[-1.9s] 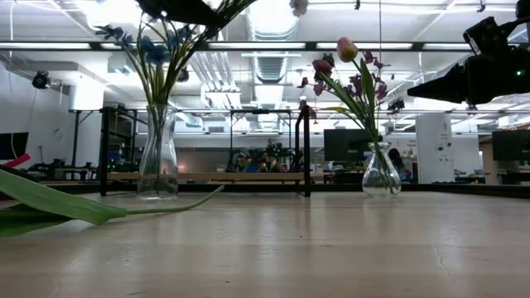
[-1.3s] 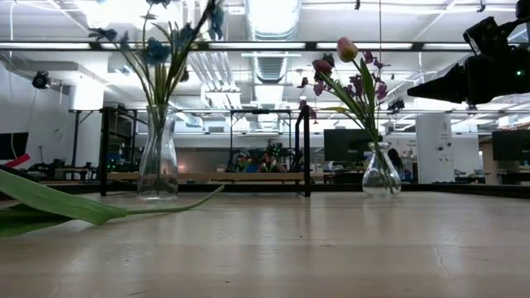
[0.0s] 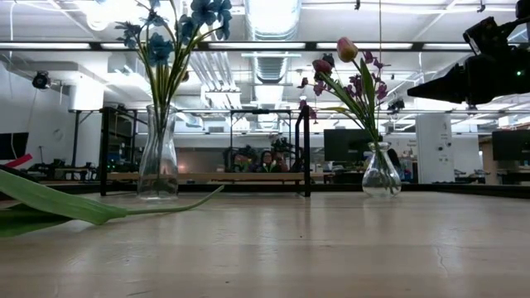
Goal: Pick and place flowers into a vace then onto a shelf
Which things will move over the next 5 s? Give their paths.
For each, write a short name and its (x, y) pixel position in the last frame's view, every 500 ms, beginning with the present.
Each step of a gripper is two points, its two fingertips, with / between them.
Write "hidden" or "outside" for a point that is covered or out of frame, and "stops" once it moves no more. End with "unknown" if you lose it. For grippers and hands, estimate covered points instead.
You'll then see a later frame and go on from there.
white flower sprig: hidden (129, 2) (138, 12) (151, 16) (161, 21) (165, 28) (167, 52) (168, 75) (168, 89) (161, 88) (156, 89)
robot's left gripper: outside outside (142, 17)/(142, 17) (152, 10)/(152, 10) (161, 15)/(161, 15) (168, 20)/(168, 20) (172, 38)/(172, 38) (161, 73)/(161, 73) (159, 77)/(161, 76) (156, 75)/(161, 69) (150, 66)/(153, 60)

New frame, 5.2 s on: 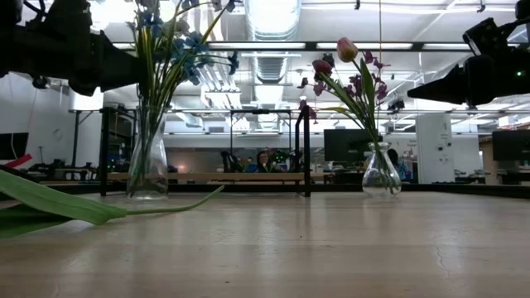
robot's left gripper: (148, 70)/(151, 63) (151, 67)/(156, 60) (140, 49)/(141, 33) (123, 41)/(118, 17) (90, 56)/(98, 21) (51, 88)/(72, 53) (17, 66)/(21, 12) (177, 9)/outside (183, 78)/(127, 81) (155, 140)/(83, 153) (149, 172)/(73, 185)

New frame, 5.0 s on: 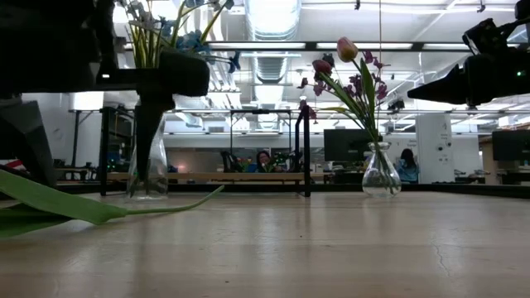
yellow tulip with green leaves: (75, 204) (75, 204) (136, 161) (197, 117) (263, 76) (327, 46) (351, 44) (376, 37) stops
robot's left gripper: (149, 172)/(73, 185) (138, 212)/(64, 222) (90, 232)/(66, 233) (109, 213)/(108, 213) (283, 66)/(283, 66) outside (342, 1)/(342, 1) outside outside stops
robot's right gripper: (408, 95)/(408, 95) (408, 95)/(408, 95) (408, 95)/(408, 95) (408, 95)/(408, 95) (408, 92)/(408, 93) (434, 45)/(420, 52) outside/(436, 6) outside outside outside outside

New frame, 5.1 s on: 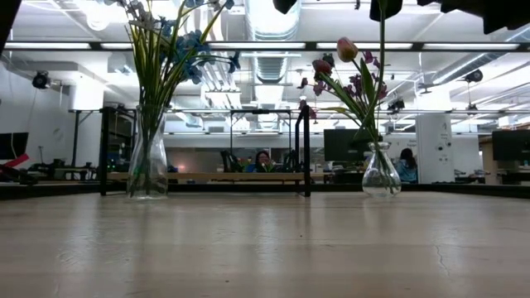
white flower sprig: (146, 92) (146, 92) (146, 92) (146, 92) (138, 94) (134, 94) stops
yellow tulip with green leaves: (377, 36) (378, 36) (388, 38) (406, 37) (410, 37) (409, 38) (407, 38) (407, 38) (410, 34) (407, 28) (396, 33)
robot's left gripper: outside outside outside outside outside outside outside outside (113, 7)/(106, 0) (127, 35)/(125, 33) (122, 35)/(120, 33)

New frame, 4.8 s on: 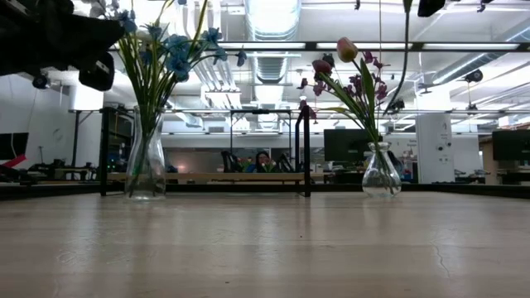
yellow tulip with green leaves: (403, 24) (384, 47) (374, 83) (370, 94) (366, 105) (361, 111) stops
robot's left gripper: (122, 36)/(120, 34) (122, 35)/(120, 33) (122, 36)/(120, 34) (122, 36)/(120, 34) (122, 36)/(120, 34) (122, 36)/(120, 34) (123, 36)/(121, 34) (123, 37)/(121, 35) (124, 42)/(123, 40) (125, 44)/(123, 42) (115, 52)/(97, 37)
robot's right gripper: outside (377, 15)/(377, 15) (364, 47)/(364, 47) (357, 72)/(357, 72) (354, 80)/(356, 80) (363, 81)/(370, 82) (383, 45)/(387, 55) (413, 32)/(403, 49) (427, 52)/(411, 65) (419, 76)/(406, 86) (410, 79)/(404, 88)

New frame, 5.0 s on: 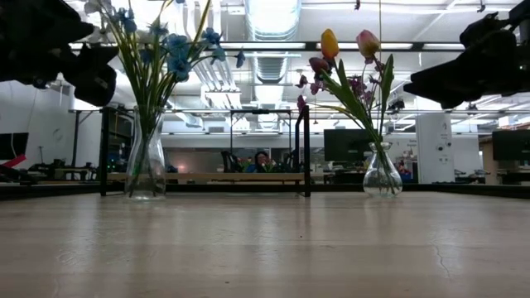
white flower sprig: (132, 94) (132, 94) (132, 94) (133, 93) (134, 93) (136, 93) (137, 93) (137, 93) (137, 93) (137, 93) (161, 54)
tall glass vase with blue flowers: (147, 153) (147, 153) (147, 153) (147, 153) (148, 153) (150, 153) (151, 153) (151, 153) (151, 153) (151, 153) (175, 113)
robot's left gripper: (115, 52)/(97, 37) (105, 102)/(91, 84) (124, 127)/(118, 122) (137, 123)/(136, 121) (144, 118)/(144, 115) (146, 126)/(145, 121) (154, 108)/(154, 103) (156, 109)/(157, 104) (161, 120)/(164, 116) (165, 123)/(168, 120) (178, 90)/(183, 85)
robot's right gripper: (410, 79)/(404, 88) (410, 52)/(404, 63) (413, 33)/(409, 43) stops

